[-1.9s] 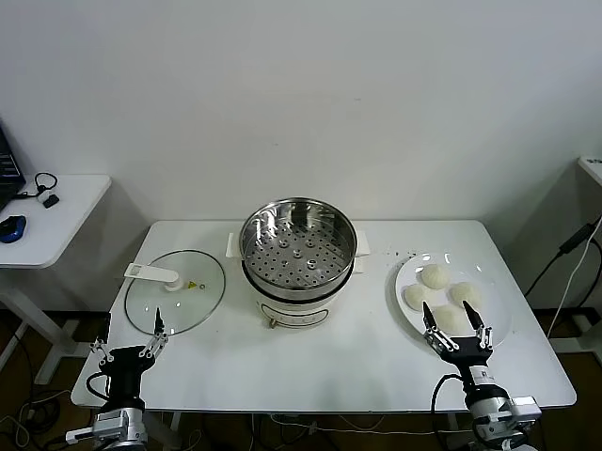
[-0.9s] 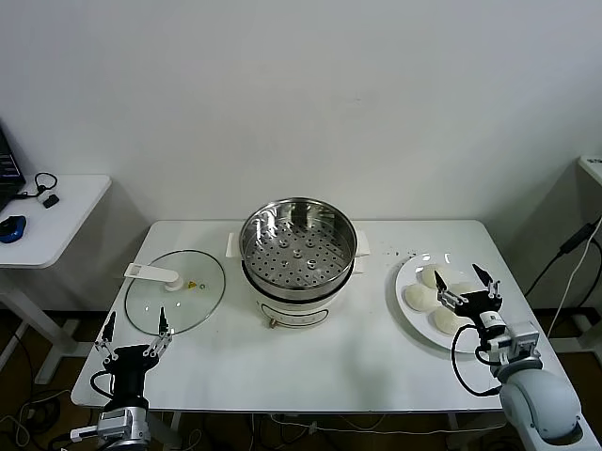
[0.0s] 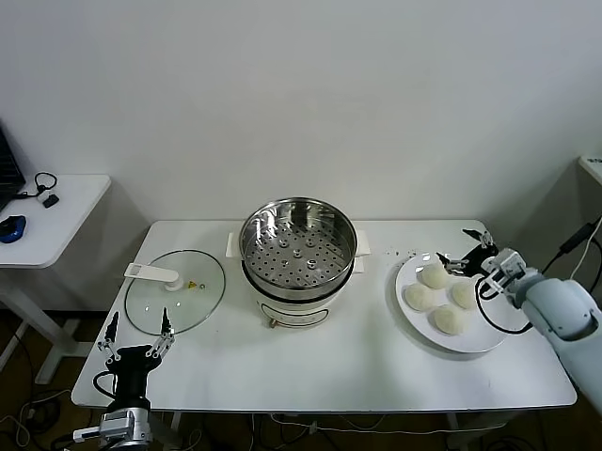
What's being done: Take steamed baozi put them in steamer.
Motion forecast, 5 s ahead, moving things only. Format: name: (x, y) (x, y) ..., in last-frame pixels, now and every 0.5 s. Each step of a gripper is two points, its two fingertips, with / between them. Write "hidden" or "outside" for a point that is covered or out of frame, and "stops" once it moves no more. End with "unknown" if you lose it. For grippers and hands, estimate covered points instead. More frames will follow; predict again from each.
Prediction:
robot's left gripper: (117, 312)/(164, 308) (124, 312)/(170, 308) (124, 312)/(171, 308) (129, 313)/(174, 310) (129, 315)/(174, 312) (130, 318)/(174, 315) stops
robot's right gripper: (467, 228)/(441, 252) (467, 225)/(450, 254) (447, 229)/(443, 261) (449, 237)/(457, 269) (445, 243)/(455, 273) (441, 251)/(450, 279) (437, 258)/(444, 285) (435, 258)/(441, 285) (432, 260)/(438, 287) (433, 262)/(439, 287) (432, 262)/(436, 282)

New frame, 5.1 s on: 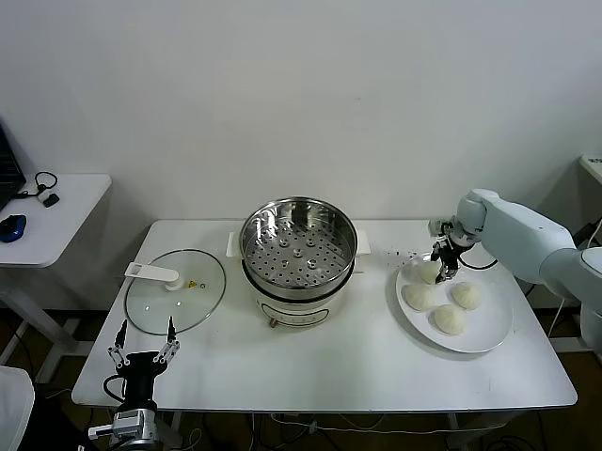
white baozi: (432, 272) (421, 242) (388, 201) (340, 193) (304, 208) (296, 214) (297, 223) stops
robot's right gripper: (433, 260)/(437, 279) (414, 221)/(423, 241) (369, 181)/(390, 202) (315, 184)/(342, 195) (283, 203)/(310, 210) (281, 210)/(306, 217) (283, 216)/(309, 224) (278, 210)/(309, 221) (282, 197)/(315, 208) (338, 188)/(371, 204) (392, 199)/(414, 226)

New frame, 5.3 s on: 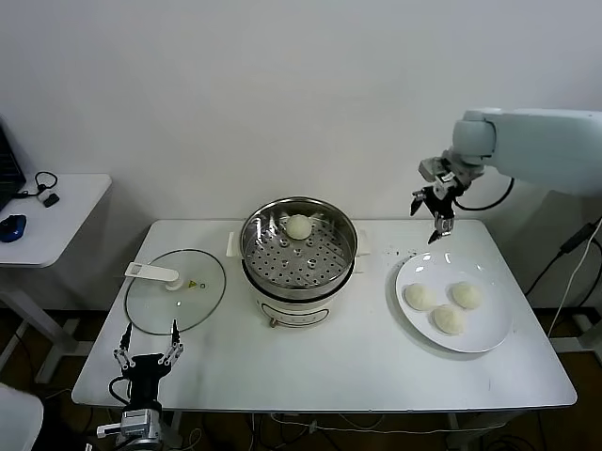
white baozi: (419, 297) (419, 297) (419, 297) (419, 297) (418, 297) (418, 296) (418, 296) (414, 279) (411, 262) (380, 238) (330, 210)
robot's right gripper: (416, 216)/(430, 245) (428, 248)/(437, 277) (424, 271)/(433, 299) (416, 277)/(424, 305) (415, 278)/(422, 306) (413, 279)/(419, 307) (413, 282)/(419, 304) (412, 283)/(417, 301) (408, 257)/(415, 275) (381, 203)/(388, 222) (319, 178)/(326, 199)

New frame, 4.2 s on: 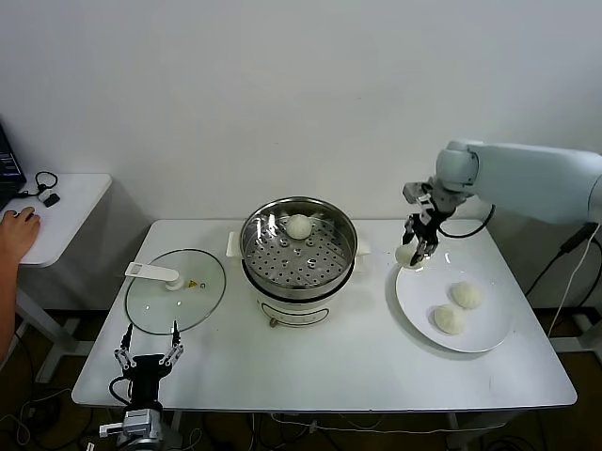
white baozi: (410, 256) (360, 227) (309, 198) (280, 217) (276, 235) (273, 244) (269, 247) stops
robot's left gripper: (132, 323)/(174, 321) (138, 321)/(181, 320) (144, 318)/(187, 318) (145, 319)/(187, 319) (144, 320)/(186, 320) (144, 321)/(186, 320) (145, 321)/(186, 321) (143, 321)/(185, 321) (142, 323)/(185, 323) stops
robot's right gripper: (400, 239)/(408, 257) (359, 186)/(366, 206) (298, 187)/(304, 207) (268, 210)/(273, 230) (268, 224)/(273, 243) (268, 232)/(273, 251) (263, 230)/(270, 255) (276, 216)/(286, 246) (331, 202)/(342, 232) (396, 218)/(410, 248) (437, 253)/(450, 284)

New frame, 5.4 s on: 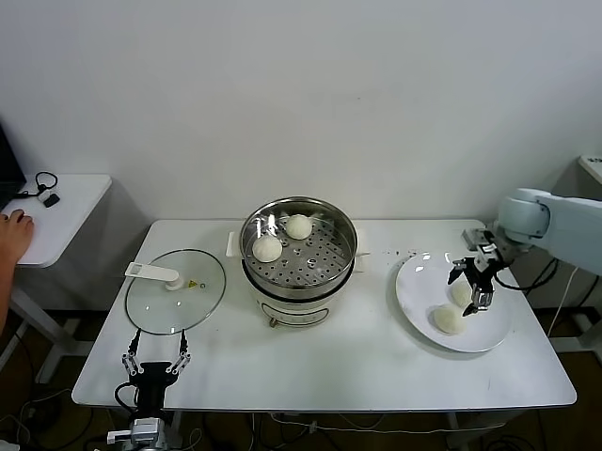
white baozi: (450, 319) (450, 319) (450, 319) (450, 319) (449, 318) (447, 313) (439, 291) (416, 246) (360, 209) (317, 225) (303, 252)
robot's right gripper: (450, 282)/(463, 314) (450, 297)/(462, 328) (446, 300)/(457, 331) (444, 303)/(455, 334) (444, 304)/(454, 330) (443, 301)/(452, 325) (436, 280)/(447, 303) (409, 232)/(423, 255) (349, 196)/(369, 218) (304, 217)/(330, 231) (288, 245)/(316, 254)

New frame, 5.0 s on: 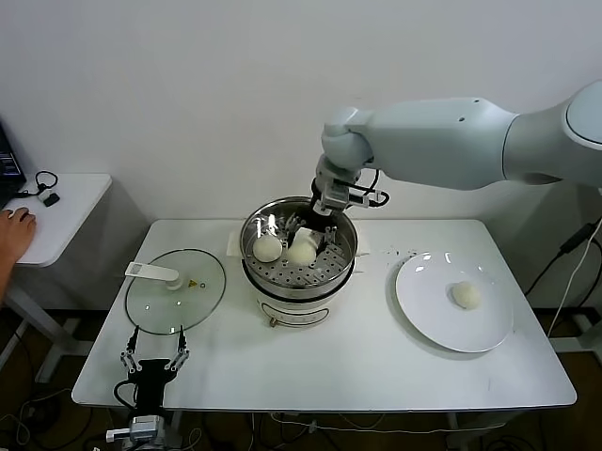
white baozi: (303, 252) (305, 268) (304, 269) (298, 275) stops
robot's right gripper: (288, 245)/(316, 254) (290, 262)/(318, 269) (287, 264)/(318, 270) (289, 256)/(326, 264) (327, 231)/(363, 245) (396, 225)/(428, 247) (452, 245)/(481, 272) (474, 258)/(498, 287) (470, 270)/(489, 299) (463, 274)/(479, 304) (461, 280)/(475, 310)

